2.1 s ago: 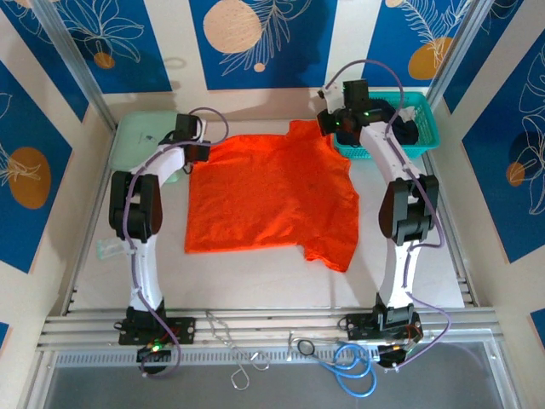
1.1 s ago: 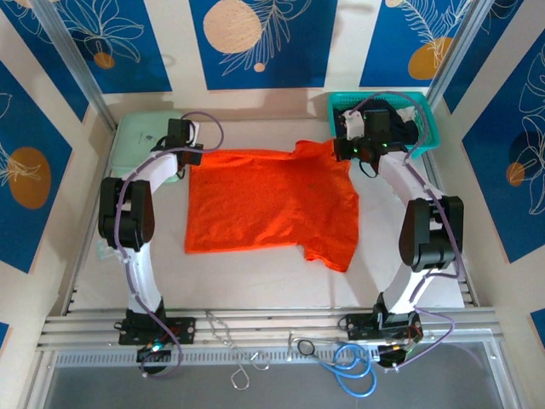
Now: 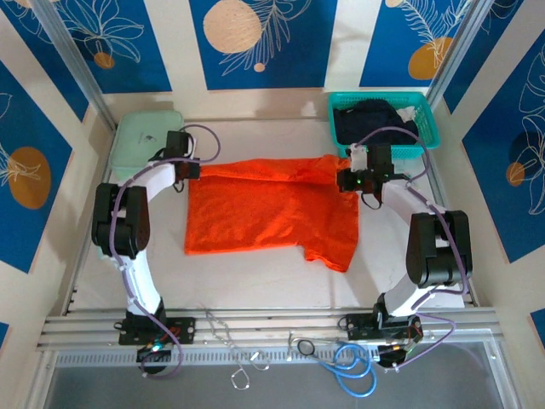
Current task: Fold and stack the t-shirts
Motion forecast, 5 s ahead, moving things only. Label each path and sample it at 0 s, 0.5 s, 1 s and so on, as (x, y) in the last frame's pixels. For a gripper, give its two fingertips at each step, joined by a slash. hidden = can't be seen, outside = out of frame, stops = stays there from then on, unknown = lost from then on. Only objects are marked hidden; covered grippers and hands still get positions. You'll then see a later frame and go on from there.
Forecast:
robot's left gripper: (187, 168)/(190, 168) (183, 167)/(195, 168) (199, 158)/(208, 159) (206, 183)/(207, 183) (206, 186)/(206, 186) (211, 169)/(219, 170) (178, 214)/(189, 212) (177, 259)/(188, 254) (181, 259)/(192, 252) (188, 255)/(191, 254) (191, 239)/(192, 239)
robot's right gripper: (339, 178)/(339, 178) (334, 196)/(335, 196) (332, 193)/(343, 192) (329, 173)/(332, 174) (331, 196)/(332, 196) (336, 194)/(341, 195) (342, 184)/(351, 185) (337, 194)/(347, 195) (335, 193)/(346, 194) (333, 194)/(344, 195) (331, 190)/(343, 180)

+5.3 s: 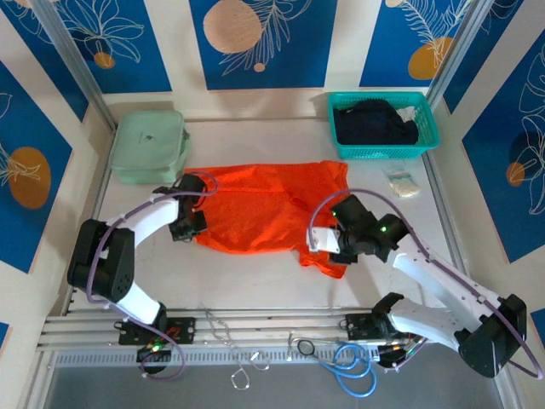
robot's left gripper: (192, 235)/(193, 234) (193, 236)/(193, 236) (192, 235)/(193, 235) (191, 240)/(191, 240) (184, 247)/(184, 247) (183, 235)/(184, 235) (181, 226)/(182, 226) (184, 218)/(185, 218) (183, 222)/(184, 221) (177, 221)/(190, 217) (187, 189)/(203, 185)
robot's right gripper: (332, 254)/(333, 238) (344, 283)/(339, 268) (342, 281)/(338, 272) (344, 268)/(344, 268) (353, 267)/(353, 267) (339, 227)/(339, 227) (339, 207)/(339, 207) (338, 198)/(338, 198) (334, 194)/(334, 194) (333, 192)/(337, 184) (327, 197)/(333, 196)

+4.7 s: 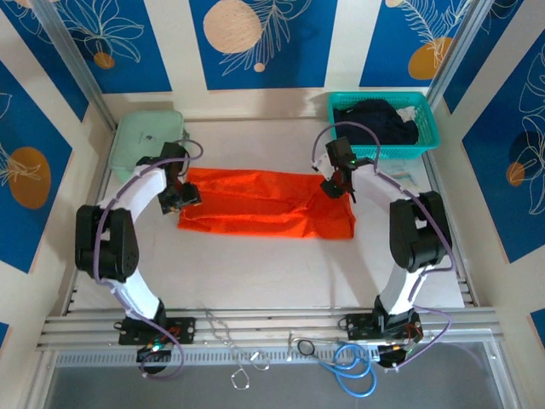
orange-red t-shirt: (268, 204) (268, 204) (268, 204) (266, 203) (263, 203) (263, 203) (258, 205) (249, 210) (254, 211) (259, 212) (260, 210)
robot's left gripper: (175, 210)/(194, 204) (219, 181)/(231, 181) (273, 198)/(281, 199) (268, 203)/(275, 204) (248, 184)/(258, 187) (219, 183)/(228, 184) (215, 195)/(223, 195) (221, 230)/(229, 229) (245, 239)/(256, 236) (228, 227)/(242, 224) (215, 270)/(225, 267)
robot's right gripper: (332, 190)/(339, 183) (319, 217)/(327, 218) (311, 215)/(316, 216) (296, 198)/(300, 199) (295, 195)/(300, 196) (314, 210)/(320, 211) (317, 216)/(321, 217) (298, 176)/(301, 177) (283, 158)/(286, 159) (300, 154)/(305, 156) (289, 212)/(291, 212)

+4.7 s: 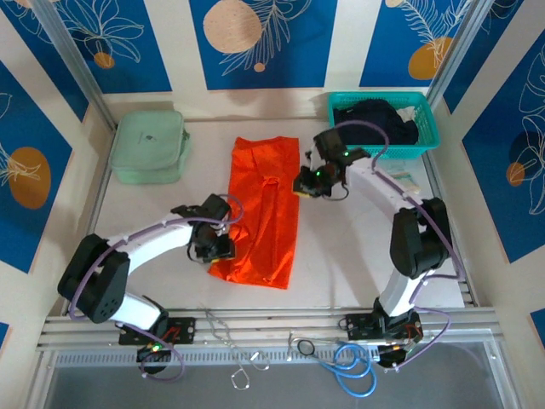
robot's left gripper: (219, 258)/(230, 256) (213, 276)/(223, 272) (226, 275)/(236, 270) (222, 212)/(252, 211) (235, 167)/(250, 198) (248, 228)/(234, 258) (237, 253)/(224, 270) (238, 267)/(219, 285) (235, 266)/(216, 285) (233, 270)/(220, 282) (234, 270)/(224, 279)
robot's right gripper: (296, 191)/(300, 192) (286, 209)/(288, 209) (291, 194)/(292, 194) (289, 157)/(296, 155) (310, 205)/(319, 174) (320, 273)/(306, 250) (315, 280)/(297, 264) (310, 276)/(297, 264) stops

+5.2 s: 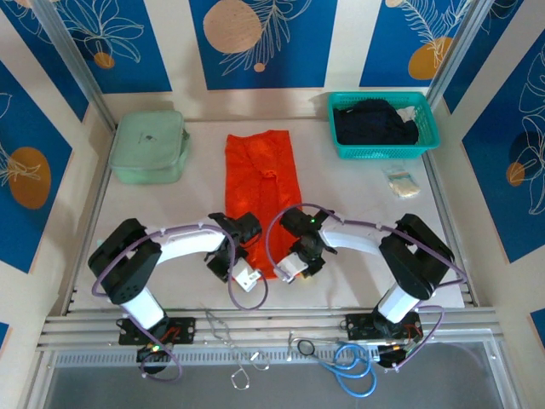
orange-red t-shirt: (264, 207) (261, 209) (267, 206) (267, 199) (268, 191) (268, 183) stops
robot's left gripper: (233, 271)/(227, 277) (228, 275)/(228, 276) (237, 258)/(237, 258) (237, 205)/(237, 205) (236, 196)/(236, 196) (239, 191)/(239, 192) (235, 174)/(235, 183) (226, 146)/(230, 167) (237, 220)/(228, 239) (243, 213)/(233, 233) (238, 212)/(229, 231)
robot's right gripper: (304, 273)/(299, 268) (299, 268)/(299, 268) (302, 258)/(302, 258) (298, 205)/(298, 205) (296, 190)/(296, 190) (296, 185)/(296, 185) (293, 180)/(295, 172) (294, 177)/(298, 162) (308, 223)/(301, 205) (314, 231)/(304, 215) (310, 229)/(303, 216)

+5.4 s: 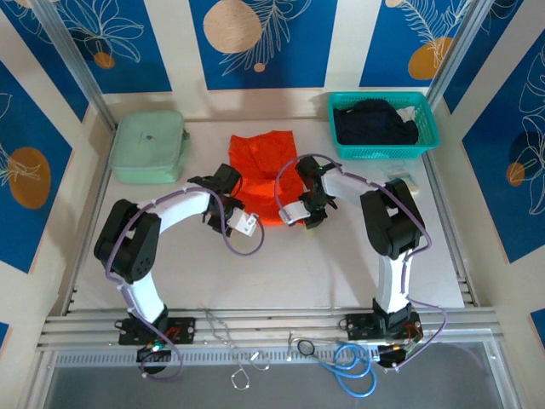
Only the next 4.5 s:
orange-red t-shirt: (267, 181) (267, 181) (267, 182) (267, 184) (273, 191) (268, 208) (268, 204) (270, 194) (270, 187) (267, 182)
robot's left gripper: (238, 216)/(231, 231) (237, 221)/(229, 235) (236, 225)/(232, 232) (234, 229)/(234, 229) (233, 227)/(233, 227) (228, 238)/(227, 239) (227, 221)/(226, 221) (236, 173)/(236, 174) (243, 164)/(243, 164) (235, 149)/(238, 164)
robot's right gripper: (308, 226)/(304, 219) (307, 226)/(303, 219) (303, 226)/(301, 221) (300, 225)/(300, 225) (305, 235)/(305, 235) (305, 249)/(305, 249) (303, 219)/(303, 219) (306, 178)/(306, 177) (302, 168)/(302, 168) (299, 169)/(303, 160)

